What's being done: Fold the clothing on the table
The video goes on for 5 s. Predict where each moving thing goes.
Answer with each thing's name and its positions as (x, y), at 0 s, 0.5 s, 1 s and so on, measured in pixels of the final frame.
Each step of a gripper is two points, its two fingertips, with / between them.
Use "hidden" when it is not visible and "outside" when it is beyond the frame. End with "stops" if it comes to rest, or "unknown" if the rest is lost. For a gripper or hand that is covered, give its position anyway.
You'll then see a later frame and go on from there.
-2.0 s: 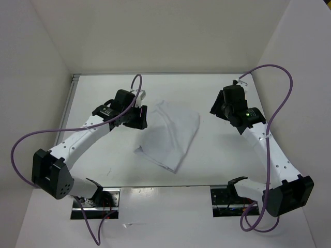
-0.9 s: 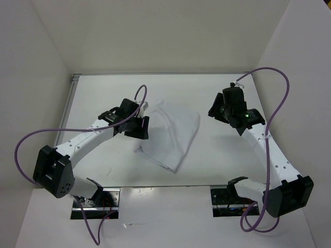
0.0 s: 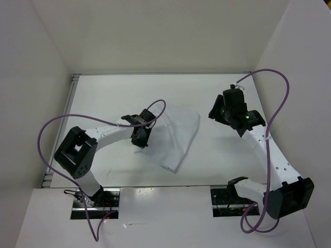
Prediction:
white cloth garment: (169, 135) (183, 108) (176, 121) (170, 127) (169, 125) (167, 122) (162, 119) (161, 118) (163, 117) (167, 117) (168, 119)
robot's left gripper: (143, 147)/(143, 147) (182, 88)/(182, 88) (152, 124)/(152, 124) (140, 139)/(140, 139) (142, 138)/(142, 138) (143, 143)/(143, 143) (145, 147)/(145, 147) (146, 146)/(146, 146) (146, 146)/(146, 146) (142, 141)/(142, 141) (142, 141)/(142, 141)
robot's right gripper: (210, 113)/(219, 117) (212, 113)/(221, 117) (211, 114)/(219, 117) (196, 126)/(201, 127) (182, 147)/(184, 148) (184, 130)/(185, 130) (190, 119)/(195, 120) (181, 134)/(186, 135) (180, 137)/(182, 138) (200, 134)/(200, 134) (200, 126)/(207, 128)

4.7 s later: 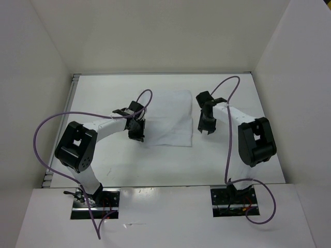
white cloth garment: (168, 119) (168, 119) (168, 119) (168, 117) (173, 109) (174, 88) (173, 70) (167, 123) (163, 134) (161, 132) (161, 132)
robot's left gripper: (143, 141)/(143, 141) (142, 142)/(142, 142) (142, 142)/(142, 142) (143, 141)/(143, 141) (145, 131)/(145, 131) (151, 103)/(151, 103) (139, 54)/(139, 54) (136, 144)/(136, 144) (134, 142)/(134, 142) (133, 134)/(133, 134) (134, 130)/(139, 127)
robot's right gripper: (203, 132)/(208, 133) (196, 136)/(202, 138) (190, 140)/(194, 142) (194, 138)/(194, 138) (205, 123)/(205, 123) (203, 98)/(203, 98) (215, 50)/(215, 50) (199, 151)/(199, 151) (196, 146)/(196, 146) (190, 133)/(190, 133) (188, 122)/(191, 122)

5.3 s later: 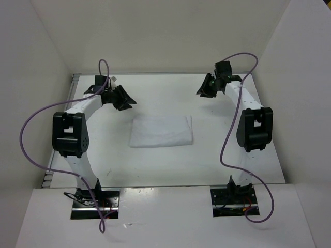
robot's left gripper: (133, 107)/(136, 103) (134, 118)/(136, 117) (142, 133)/(142, 133) (144, 130)/(144, 130) (147, 122)/(147, 122) (157, 121)/(157, 121) (156, 117)/(158, 117) (157, 132)/(157, 132) (160, 144)/(160, 144) (163, 148)/(163, 148) (167, 143)/(168, 143)
robot's right gripper: (196, 94)/(199, 95) (188, 114)/(194, 115) (190, 128)/(196, 130) (186, 127)/(191, 128) (186, 128)/(186, 128) (189, 129)/(189, 129) (189, 130)/(189, 130) (189, 129)/(189, 129) (189, 129)/(189, 129) (188, 122)/(188, 122) (177, 117)/(177, 117)

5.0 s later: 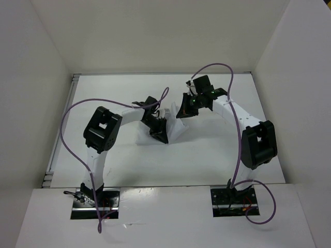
robot's left gripper: (166, 142)/(167, 142) (141, 116)/(141, 116) (135, 131)/(135, 131) (141, 133)/(141, 133) (142, 133)/(142, 133) (140, 134)/(140, 134) (135, 124)/(135, 124) (144, 105)/(144, 105) (145, 116)/(145, 116) (145, 123)/(145, 123) (140, 109)/(146, 108)
robot's right gripper: (177, 117)/(177, 117) (177, 113)/(177, 113) (170, 115)/(170, 115) (158, 123)/(158, 123) (146, 121)/(146, 121) (140, 125)/(145, 125) (148, 109)/(150, 109) (153, 129)/(153, 129) (146, 140)/(146, 140) (145, 142)/(145, 142) (143, 122)/(145, 122)

